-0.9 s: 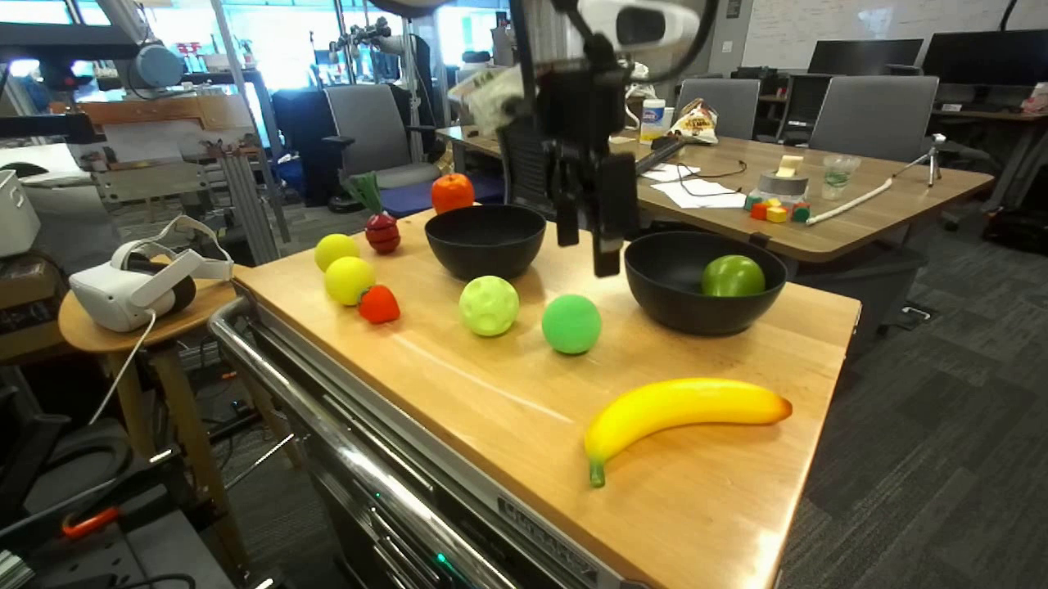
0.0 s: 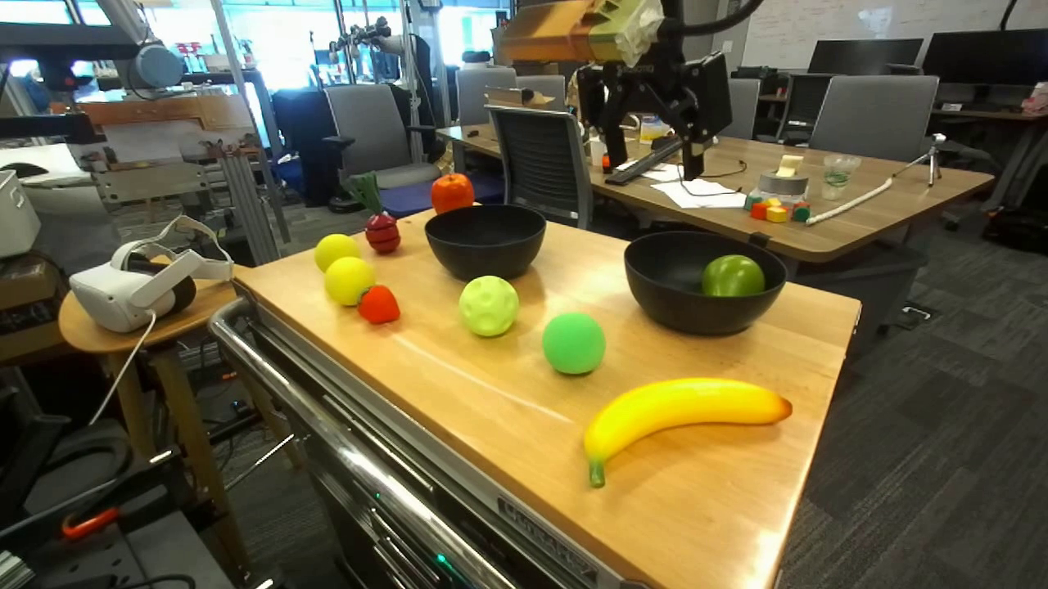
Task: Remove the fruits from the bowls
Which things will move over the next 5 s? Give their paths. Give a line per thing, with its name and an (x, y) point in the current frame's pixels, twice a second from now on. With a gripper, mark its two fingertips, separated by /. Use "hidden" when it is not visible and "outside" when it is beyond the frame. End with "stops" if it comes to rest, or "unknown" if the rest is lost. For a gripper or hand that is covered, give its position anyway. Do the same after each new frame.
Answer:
green pear: (727, 281) (727, 281) (727, 281) (727, 281) (722, 280) (717, 279) (713, 276) (708, 263) (688, 197) (593, 206) (487, 277)
gripper: (691, 179)/(620, 168) (647, 177)/(575, 163) (670, 190)/(597, 178) (692, 237)/(619, 221) (730, 264)/(654, 249) (755, 298)/(679, 280) (710, 305)/(661, 291) (716, 294)/(683, 282) (711, 209)/(675, 198) (590, 241)/(558, 225) (466, 311)/(440, 288)

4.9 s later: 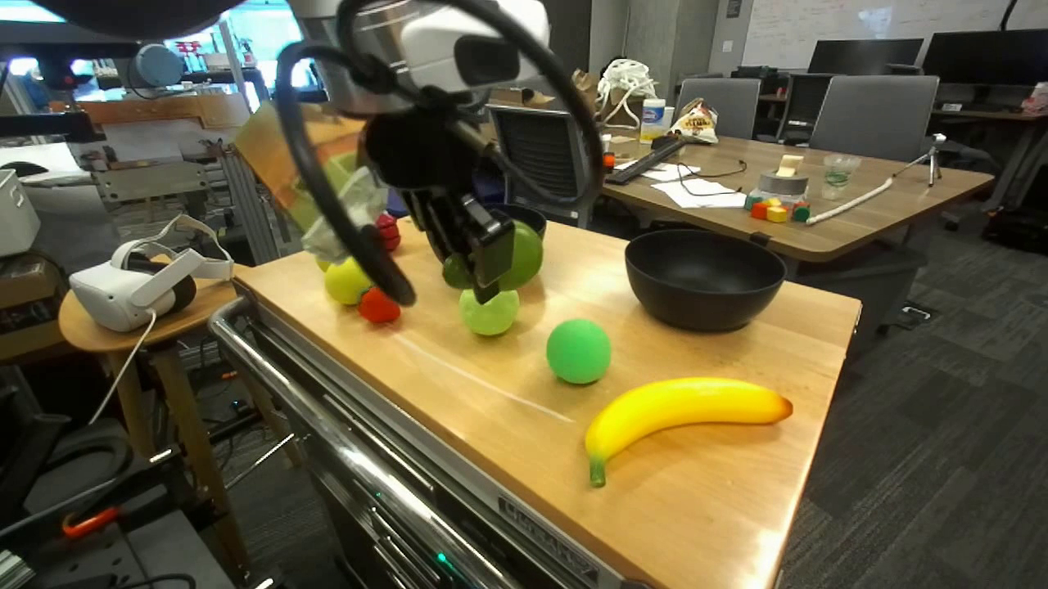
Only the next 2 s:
green pear: (498, 257) (458, 333) (419, 408) (403, 438) (403, 438)
gripper: (488, 298)/(461, 276) (457, 319)/(432, 295) (450, 326)/(427, 300) (464, 328)/(430, 285) (448, 279)/(395, 220)

